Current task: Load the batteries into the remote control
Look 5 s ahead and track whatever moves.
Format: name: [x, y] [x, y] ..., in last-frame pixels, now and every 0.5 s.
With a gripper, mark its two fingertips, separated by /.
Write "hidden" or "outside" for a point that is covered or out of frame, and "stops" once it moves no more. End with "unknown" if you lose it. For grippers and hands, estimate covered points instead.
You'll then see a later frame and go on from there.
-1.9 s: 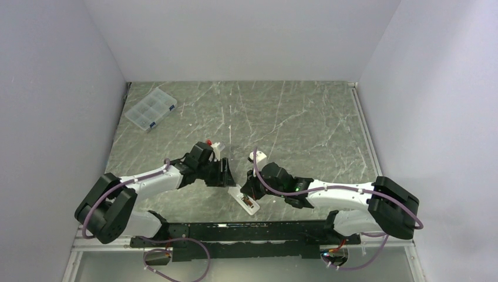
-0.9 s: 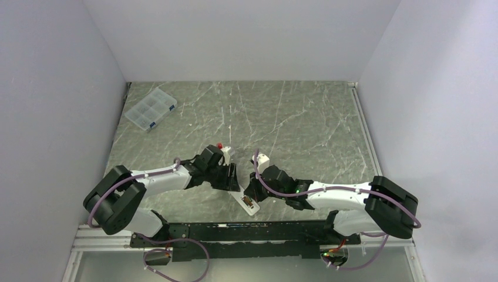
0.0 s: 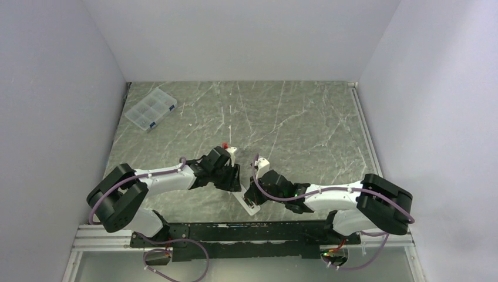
robot's right gripper: [246, 194]/[246, 194] [246, 194]/[246, 193] [246, 194]/[247, 194] [246, 195]/[246, 195] [246, 195]/[246, 195] [244, 195]/[245, 194] [246, 196]/[247, 196] [246, 197]/[247, 197] [245, 199]/[249, 197] [246, 203]/[252, 200] [247, 207]/[253, 203]

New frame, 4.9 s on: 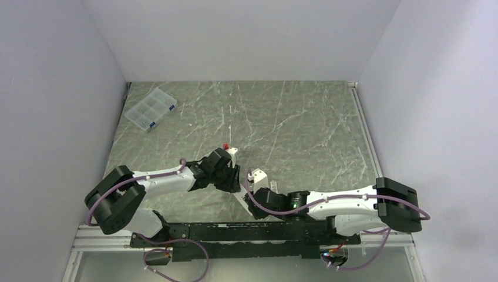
robot's right gripper: [249, 208]/[255, 204] [246, 194]/[246, 194] [243, 191]/[243, 191] [242, 192]/[242, 192] [244, 193]/[244, 193] [245, 194]/[245, 194] [246, 197]/[246, 197] [247, 197]/[247, 197] [250, 198]/[250, 198] [252, 195]/[252, 194] [247, 195]/[247, 195]

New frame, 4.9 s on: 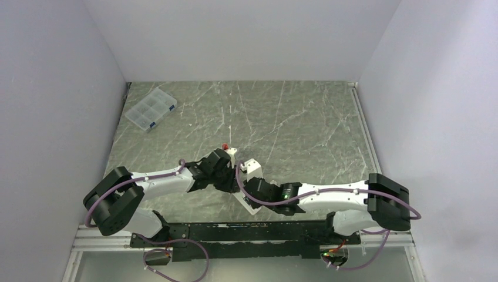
white battery cover: [274, 187] [274, 187] [274, 187] hidden hidden [274, 187] hidden hidden hidden [268, 185] [258, 184]
robot's left gripper: [232, 187]/[238, 189] [232, 187]/[238, 189] [232, 187]/[238, 189] [232, 187]/[238, 189] [229, 187]/[239, 190] [220, 186]/[236, 191] [218, 181]/[235, 186] [216, 182]/[233, 186] [215, 182]/[232, 187] [222, 185]/[237, 190] [236, 189]/[249, 191]
robot's right gripper: [248, 195]/[248, 195] [246, 197]/[246, 197] [246, 198]/[246, 198] [251, 195]/[251, 195] [254, 186]/[271, 180] [267, 184]/[286, 181] [270, 189]/[283, 186] [270, 186]/[278, 184] [271, 183]/[275, 182] [264, 176]/[269, 176] [255, 175]/[259, 175]

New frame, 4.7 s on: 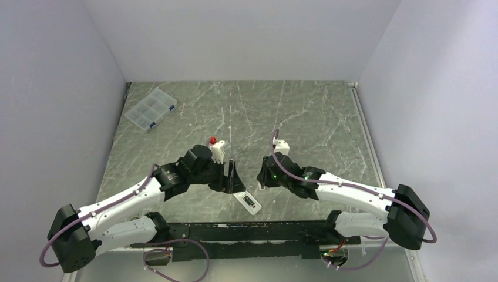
white battery cover: [262, 185] [255, 183] [251, 179] [251, 178] [252, 178] [253, 180] [256, 188] [257, 202] [254, 208] stops
robot's left gripper: [231, 185]/[245, 188] [241, 190]/[252, 193] [243, 185]/[252, 185] [249, 181]/[253, 181] [253, 181]/[253, 181] [253, 184]/[253, 184] [253, 198]/[253, 198] [253, 211]/[253, 211] [249, 218]/[249, 218] stops
robot's right gripper: [259, 177]/[263, 176] [251, 173]/[256, 174] [249, 172]/[253, 172] [248, 169]/[252, 170] [249, 169]/[253, 170] [251, 169]/[263, 170] [262, 178]/[273, 172] [265, 201]/[267, 186] [262, 208]/[261, 194] [255, 211]/[254, 200] [253, 210]/[253, 205]

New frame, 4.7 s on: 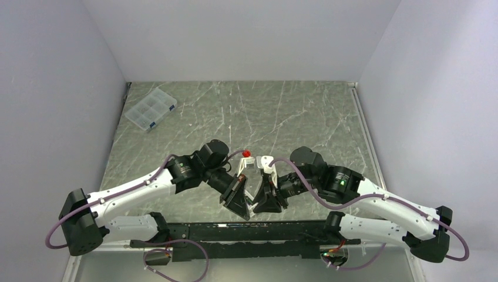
white battery cover: [253, 208] [252, 209] [252, 210] [253, 209] [254, 207] [255, 200] [251, 192] [249, 188] stops
robot's left gripper: [249, 218]/[249, 218] [248, 219]/[248, 219] [246, 220]/[246, 220] [246, 216]/[248, 219] [241, 200]/[247, 208] [236, 195]/[244, 200] [236, 189]/[242, 191] [241, 183]/[243, 183] stops
robot's right gripper: [253, 211]/[253, 204] [253, 210]/[252, 205] [252, 209]/[252, 209] [253, 210]/[253, 209] [259, 207]/[259, 206] [261, 198]/[261, 198] [257, 192]/[257, 192] [253, 187]/[253, 187] [254, 186]/[254, 186] stops

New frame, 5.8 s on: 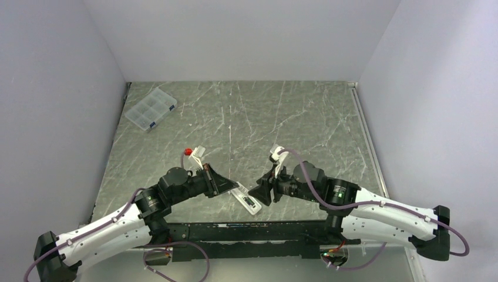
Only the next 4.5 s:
robot's left gripper: [237, 183]/[237, 183] [235, 181]/[235, 181] [235, 181]/[235, 181] [236, 180]/[236, 180] [236, 181]/[236, 181] [236, 181]/[236, 181] [236, 181]/[236, 181] [235, 183]/[238, 180] [228, 183]/[234, 180] [222, 184]/[230, 181]
robot's right gripper: [249, 191]/[256, 181] [244, 196]/[252, 184] [243, 195]/[251, 183] [243, 193]/[248, 186] [242, 193]/[248, 185] [242, 194]/[248, 185] [243, 191]/[246, 187] [244, 190]/[247, 185] [254, 194]/[257, 189] [261, 206]/[264, 202]

